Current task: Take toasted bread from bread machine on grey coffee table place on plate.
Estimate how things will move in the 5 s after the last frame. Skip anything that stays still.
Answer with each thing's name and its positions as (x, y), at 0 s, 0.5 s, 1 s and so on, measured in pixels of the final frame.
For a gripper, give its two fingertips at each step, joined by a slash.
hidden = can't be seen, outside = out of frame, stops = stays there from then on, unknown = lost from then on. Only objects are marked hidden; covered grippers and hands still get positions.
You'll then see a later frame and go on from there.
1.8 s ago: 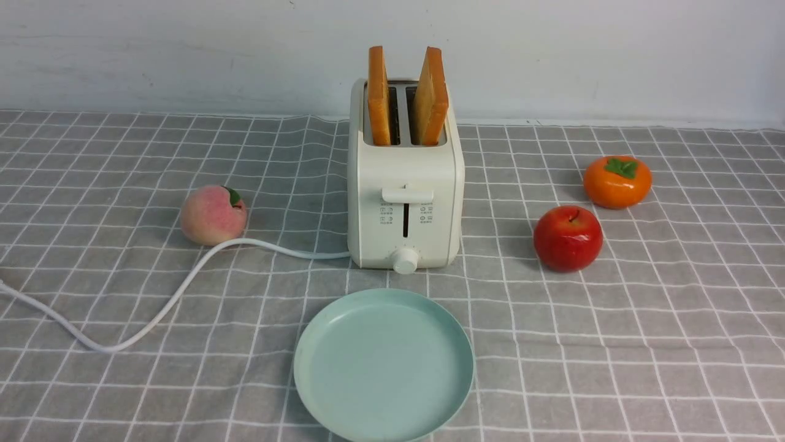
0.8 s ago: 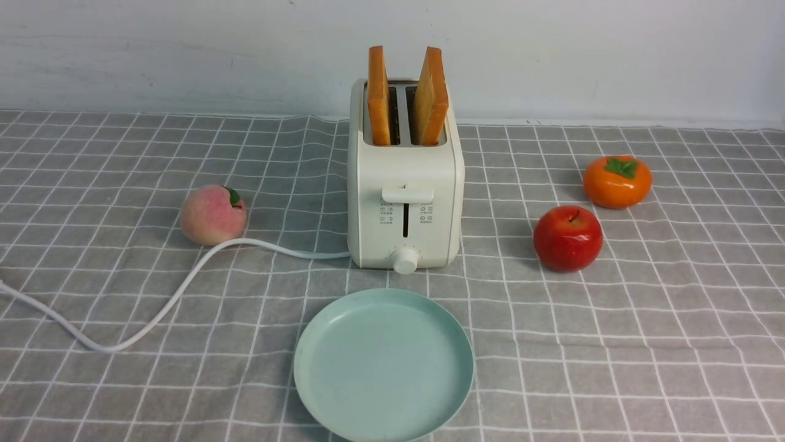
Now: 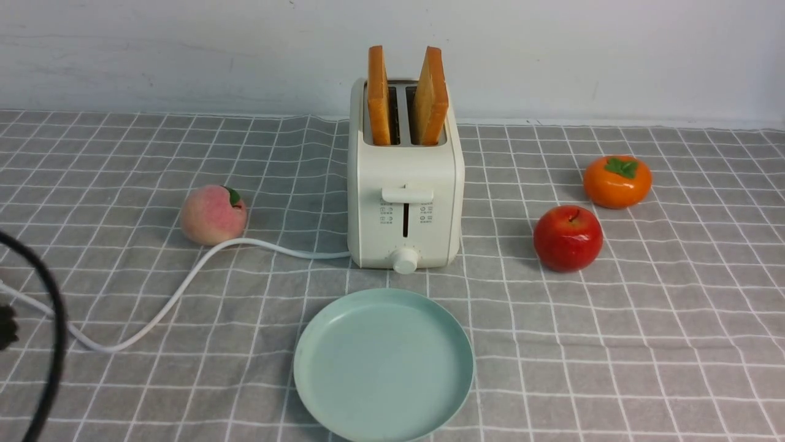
toast slice: (380, 110) (380, 110) (380, 110) (382, 101) (387, 78) (358, 120) (390, 270) (415, 336) (417, 357) (418, 365) (418, 365)
light green plate: (384, 365) (384, 365) (384, 365) (384, 365) (384, 365) (384, 365) (384, 365) (399, 364) (419, 364) (427, 363) (427, 363)
robot's left gripper: (3, 324)/(3, 324) (180, 242)/(180, 242) (331, 91)/(333, 91) (368, 86)/(409, 76) (396, 88)/(403, 87) (329, 37)/(339, 36) (375, 264)/(384, 262) (403, 322)/(410, 320) (332, 344)/(370, 348) (163, 289)/(163, 289) (70, 399)/(70, 399)
robot's right gripper: outside outside outside (780, 396)/(781, 396) (779, 392)/(781, 392) (779, 394)/(782, 394) (778, 394)/(782, 395) (777, 394)/(783, 395) (771, 357)/(777, 358) (567, 168)/(575, 168) (418, 90)/(461, 97)

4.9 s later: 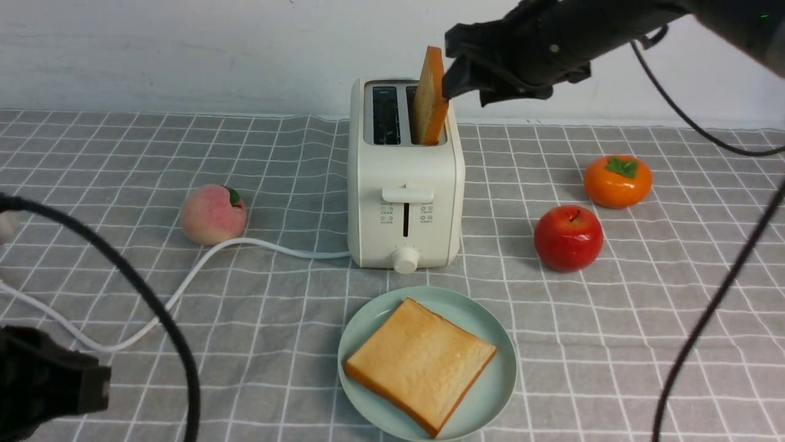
toast slice: (429, 109) (453, 77) (503, 83) (501, 277) (429, 346) (456, 371) stops
robot's left gripper: (89, 373)/(89, 373) (31, 425)/(31, 425) (43, 378)/(43, 378) (47, 369)/(47, 369) (47, 370)/(47, 370) (44, 381)/(44, 381) (58, 332)/(58, 332) (74, 204)/(74, 204) (127, 220)/(127, 220) (124, 228)/(126, 228) outside
robot's right gripper: (442, 86)/(478, 92) (426, 84)/(434, 85) outside (505, 256)/(516, 257) (433, 301)/(453, 308) (487, 250)/(517, 249) outside outside outside outside outside

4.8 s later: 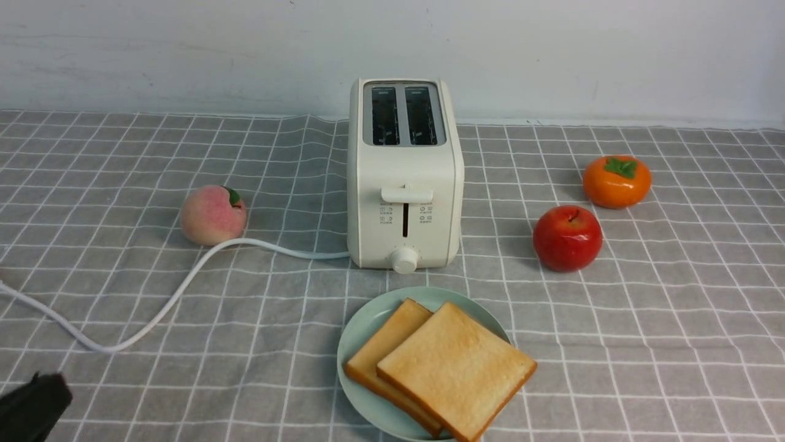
robot's left gripper: (65, 378)/(66, 378) outside outside outside stops

